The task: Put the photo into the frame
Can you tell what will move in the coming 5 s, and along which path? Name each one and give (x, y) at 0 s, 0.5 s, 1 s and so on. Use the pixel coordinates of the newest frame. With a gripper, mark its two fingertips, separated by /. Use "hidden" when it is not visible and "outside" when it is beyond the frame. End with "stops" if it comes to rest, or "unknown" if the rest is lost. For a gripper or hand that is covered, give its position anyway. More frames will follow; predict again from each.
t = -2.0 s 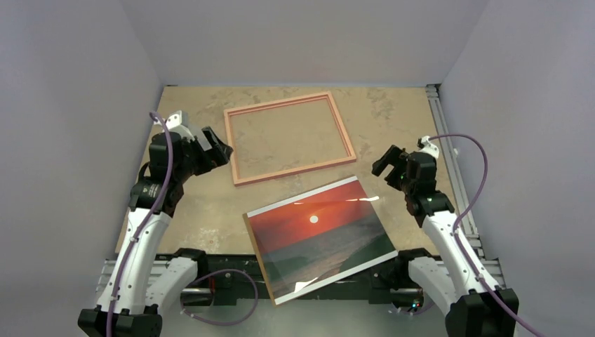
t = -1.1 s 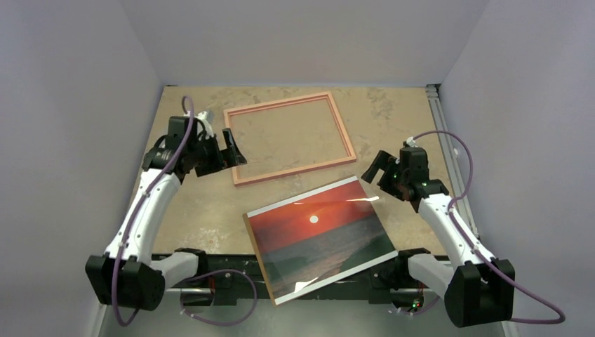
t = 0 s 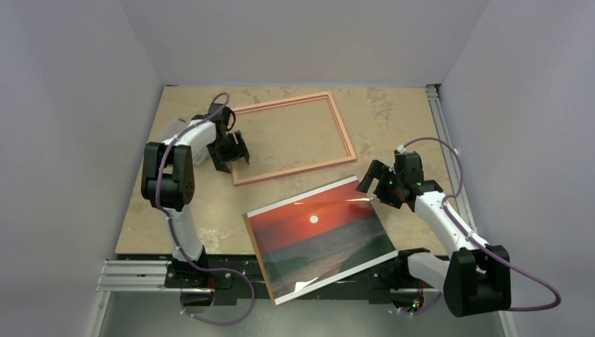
pink wooden picture frame: (286, 136) (294, 133) (301, 129) (301, 129) (301, 129) (301, 129) (301, 129) (301, 129) (301, 129) (299, 127) (297, 124)
sunset photo with backing: (318, 237) (318, 237) (318, 237) (318, 237) (318, 237) (318, 237) (317, 237) (316, 237) (317, 237) (307, 230) (296, 222)
robot's left gripper: (231, 171)/(248, 163) (243, 163)/(254, 159) (246, 163)/(267, 155) (238, 202)/(261, 193) (242, 228)/(263, 216) (246, 229)/(267, 216) (239, 230)/(262, 218) (242, 230)/(264, 218) (246, 226)/(267, 212) (239, 212)/(258, 197) (228, 198)/(249, 185)
robot's right gripper: (357, 188)/(380, 199) (357, 189)/(380, 200) (360, 196)/(383, 207) (365, 195)/(390, 207) (363, 195)/(387, 206) (357, 200)/(378, 210) (353, 200)/(374, 211) (352, 200)/(372, 211) (352, 199)/(372, 211) (343, 192)/(362, 203) (329, 192)/(348, 201)

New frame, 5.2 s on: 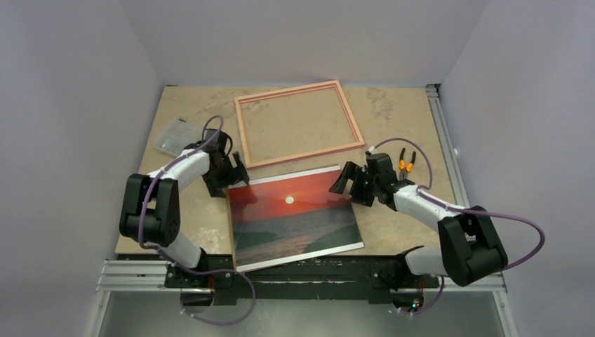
robot's left gripper: (228, 196)/(250, 185) (229, 192)/(255, 185) (259, 218)/(282, 220) (285, 264)/(295, 270) (296, 270)/(303, 276) (293, 264)/(301, 267) (278, 237)/(287, 239) (279, 235)/(290, 242) (269, 262)/(276, 267) (267, 271)/(271, 274) (264, 276)/(266, 277)
robot's right gripper: (329, 192)/(348, 201) (335, 206)/(358, 212) (336, 212)/(360, 217) (333, 213)/(357, 219) (332, 209)/(356, 217) (332, 206)/(354, 215) (326, 196)/(347, 204) stops

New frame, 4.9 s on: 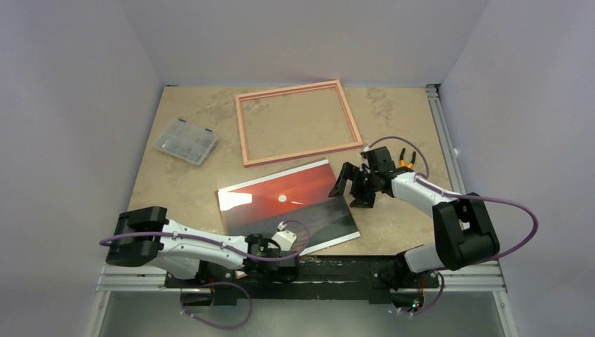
sunset photo with backing: (285, 215) (285, 210) (282, 205) (273, 205) (262, 208) (248, 208) (247, 209) (246, 208) (239, 206) (225, 204) (213, 203)
robot's left gripper: (264, 276)/(266, 277) (260, 268)/(262, 268) (253, 243)/(254, 243) (262, 233)/(271, 235) (268, 223)/(282, 226) (259, 240)/(273, 242) (255, 254)/(262, 255) (250, 251)/(257, 252) (244, 247)/(251, 247) (233, 245)/(241, 245) (237, 235)/(251, 234)
robot's right gripper: (330, 195)/(350, 205) (330, 196)/(350, 205) (327, 198)/(345, 208) (321, 198)/(338, 208) (307, 207)/(323, 217) (294, 208)/(310, 219) (292, 208)/(308, 218) (292, 208)/(308, 218) (289, 207)/(305, 218) (268, 209)/(283, 218) (259, 209)/(276, 217)

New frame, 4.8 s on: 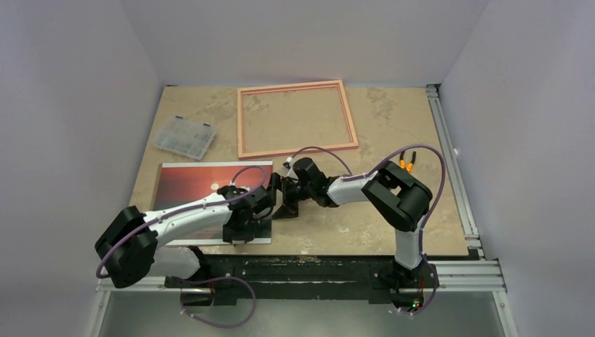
pink wooden picture frame: (296, 118) (296, 118) (296, 118) (296, 118) (296, 118) (296, 118) (296, 118) (317, 125) (335, 138) (341, 146) (342, 149)
robot's left gripper: (232, 241)/(244, 241) (247, 215)/(270, 214) (261, 202)/(282, 207) (257, 193)/(282, 197) (258, 200)/(284, 205) (259, 204)/(284, 209) (258, 207)/(283, 212) (254, 207)/(279, 212) (248, 208)/(274, 210) (245, 212)/(273, 212) (271, 208)/(297, 206)
robot's right gripper: (257, 209)/(273, 218) (285, 190)/(304, 200) (298, 158)/(318, 168) (315, 151)/(340, 150) (308, 146)/(325, 131) (304, 149)/(318, 134) (309, 157)/(320, 144) (322, 161)/(328, 157) (328, 178)/(334, 175) (321, 183)/(328, 181) (326, 164)/(342, 165)

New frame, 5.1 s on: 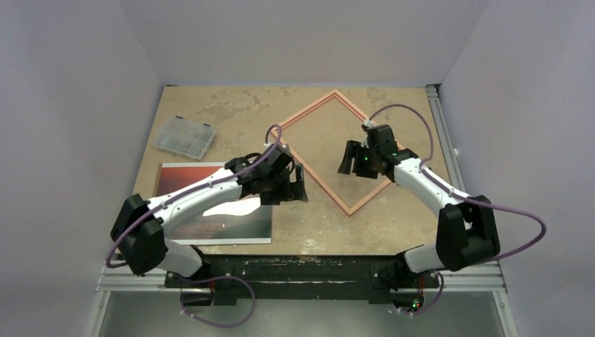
pink wooden picture frame: (342, 149) (342, 149) (342, 149) (338, 145) (335, 150) (336, 159) (345, 177) (346, 178) (346, 178) (349, 175) (351, 173)
robot's left gripper: (280, 202)/(306, 199) (305, 182)/(329, 175) (305, 182)/(322, 178) (301, 167)/(306, 165) (292, 162)/(296, 161) (290, 171)/(294, 170) (293, 177)/(307, 177) (288, 185)/(306, 184) (297, 199)/(301, 199) (303, 197)/(307, 197) (302, 196)/(314, 193)
robot's right gripper: (339, 170)/(355, 173) (352, 173)/(371, 180) (353, 174)/(372, 181) (353, 176)/(372, 183) (353, 179)/(372, 186) (354, 178)/(374, 185) (357, 182)/(379, 189) (362, 185)/(386, 193) stops

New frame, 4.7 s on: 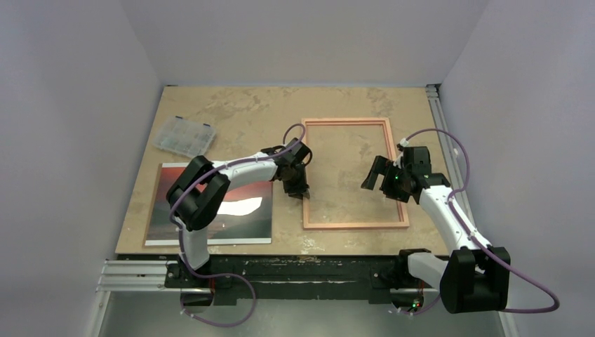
robot's left gripper: (304, 197)/(308, 196) (296, 195)/(316, 191) (272, 180)/(294, 174) (232, 195)/(259, 190) (228, 206)/(252, 202) (243, 208)/(258, 205) (259, 204)/(268, 201) (248, 208)/(258, 205) (239, 223)/(244, 221) stops
robot's right gripper: (363, 185)/(386, 194) (362, 185)/(386, 194) (355, 183)/(377, 190) (325, 193)/(346, 196) (285, 192)/(307, 192) (279, 194)/(300, 196) (275, 190)/(294, 193) (277, 193)/(297, 196) (274, 194)/(295, 196) (270, 194)/(290, 196) (273, 188)/(287, 193)

